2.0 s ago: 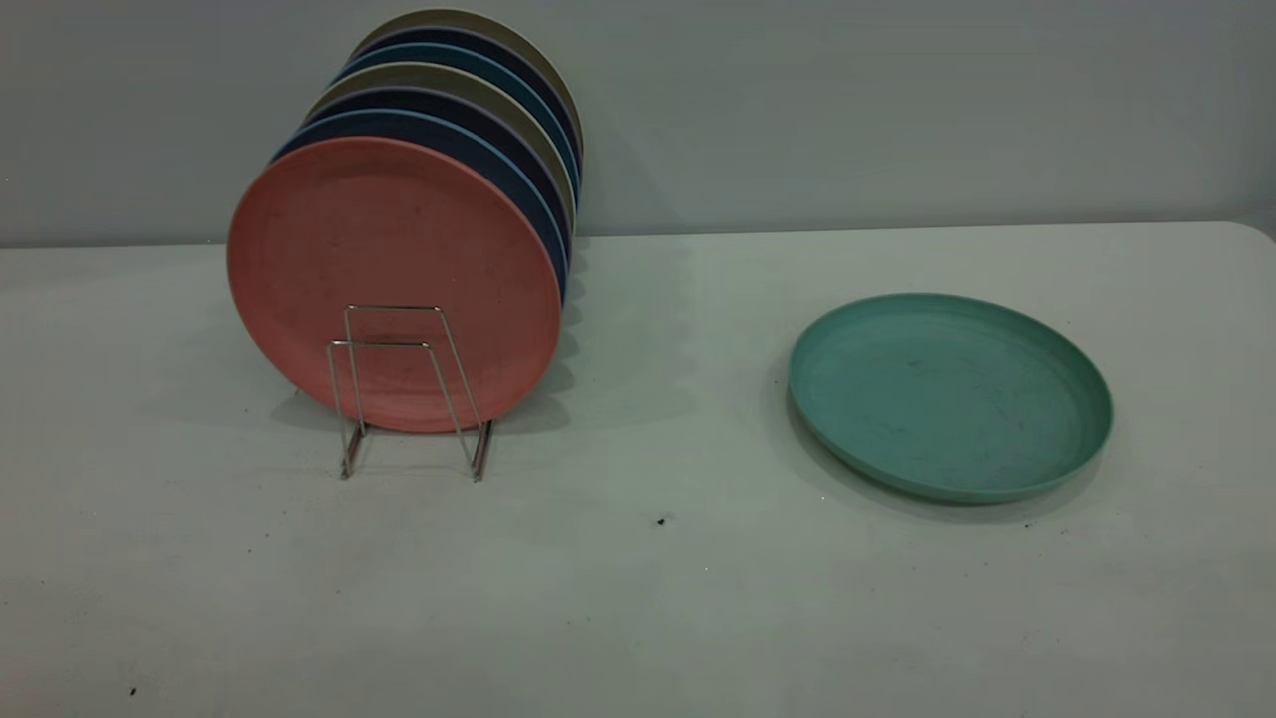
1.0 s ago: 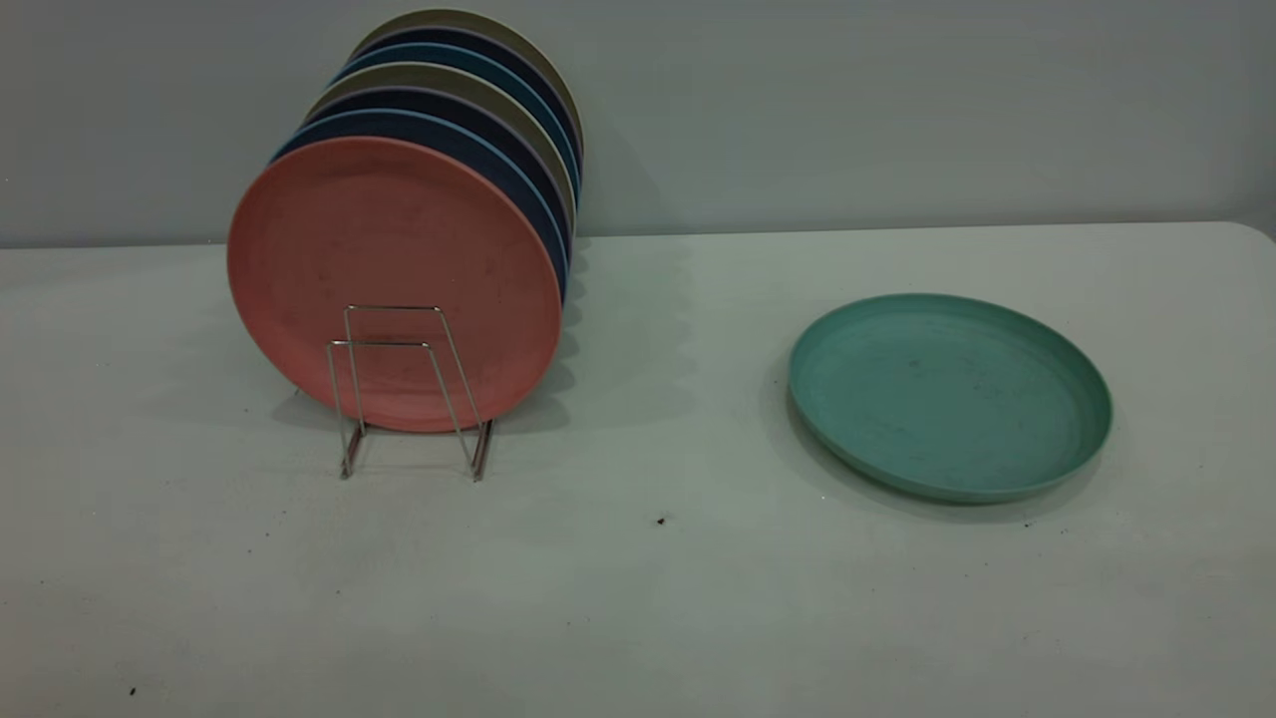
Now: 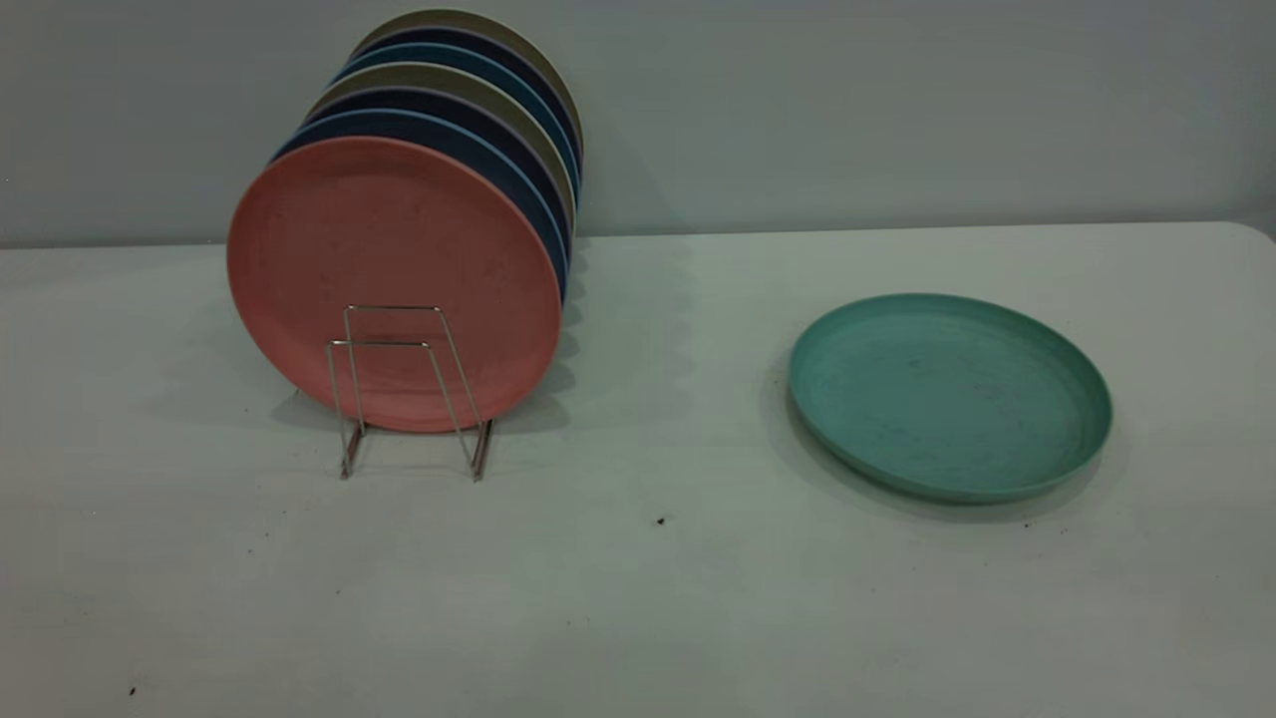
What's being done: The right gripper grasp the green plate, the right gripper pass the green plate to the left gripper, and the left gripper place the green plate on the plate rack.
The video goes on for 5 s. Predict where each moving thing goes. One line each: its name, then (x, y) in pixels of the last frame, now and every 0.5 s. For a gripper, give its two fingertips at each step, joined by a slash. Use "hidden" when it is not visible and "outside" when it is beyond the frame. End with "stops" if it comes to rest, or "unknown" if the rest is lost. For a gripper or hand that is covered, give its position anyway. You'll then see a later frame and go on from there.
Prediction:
green plate: (949, 397) (949, 397) (949, 397) (949, 397) (942, 395) (966, 425) (841, 423) (692, 415) (623, 402) (558, 389) (486, 343)
robot's left gripper: outside outside outside outside outside outside (101, 231)/(200, 217) (253, 311)/(344, 301) (359, 321)/(445, 314) (403, 308)/(421, 305) (397, 287)/(407, 289)
robot's right gripper: outside outside (1110, 326)/(1166, 349) (1084, 395)/(1132, 420) (1056, 417)/(1079, 434) (1093, 416)/(1094, 417) (969, 354)/(971, 354) (831, 349)/(832, 349) (740, 308)/(741, 309) (693, 286)/(699, 289) (764, 230)/(809, 265)

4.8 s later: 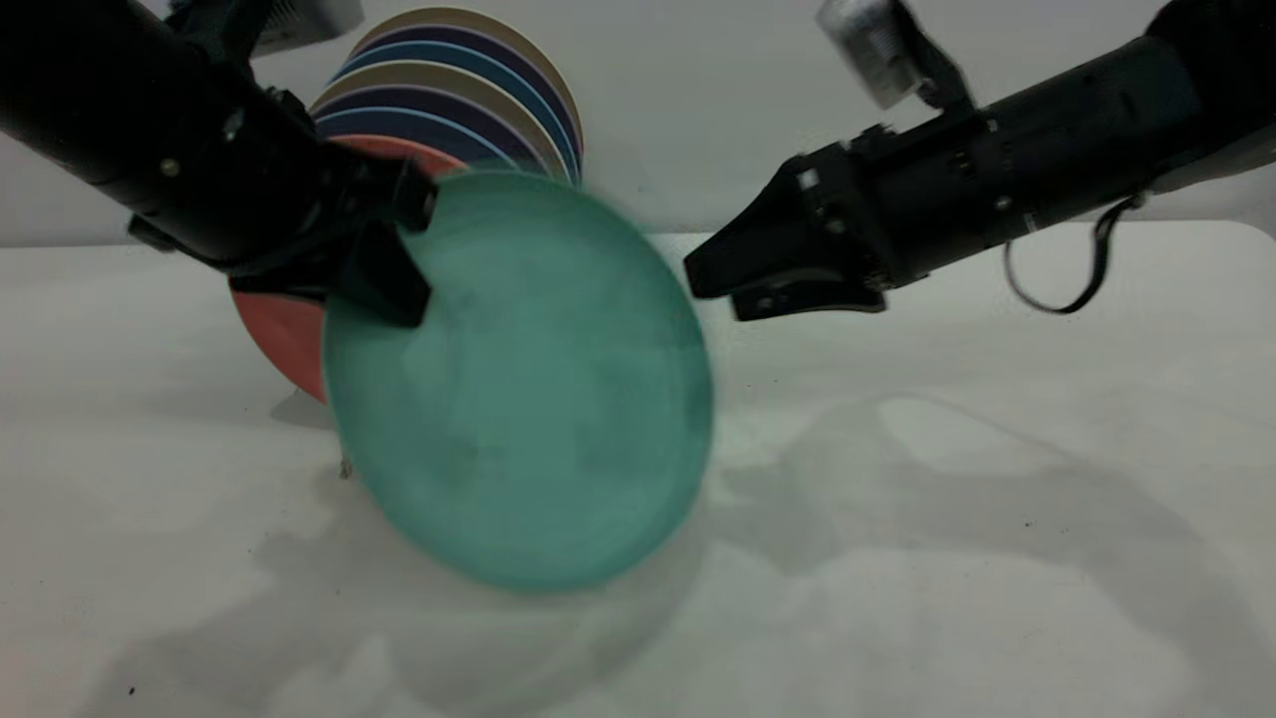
green plate: (518, 381) (437, 286) (356, 191) (326, 166) (331, 186) (337, 206) (352, 251) (376, 315) stops
robot's left gripper: (405, 307)/(418, 306) (312, 170)/(317, 177) (316, 49)/(311, 59) outside outside (358, 33)/(357, 45) (376, 131)/(374, 142) (382, 112)/(367, 183) outside/(294, 72) outside/(56, 101) outside
robot's right gripper: (692, 277)/(729, 299) (900, 240)/(941, 269) (936, 259)/(978, 280) (940, 264)/(982, 283) (940, 265)/(983, 284) (947, 278)/(990, 296) (948, 279)/(991, 298) (949, 280)/(993, 298) (951, 280)/(995, 297) (1131, 216)/(1205, 214) outside

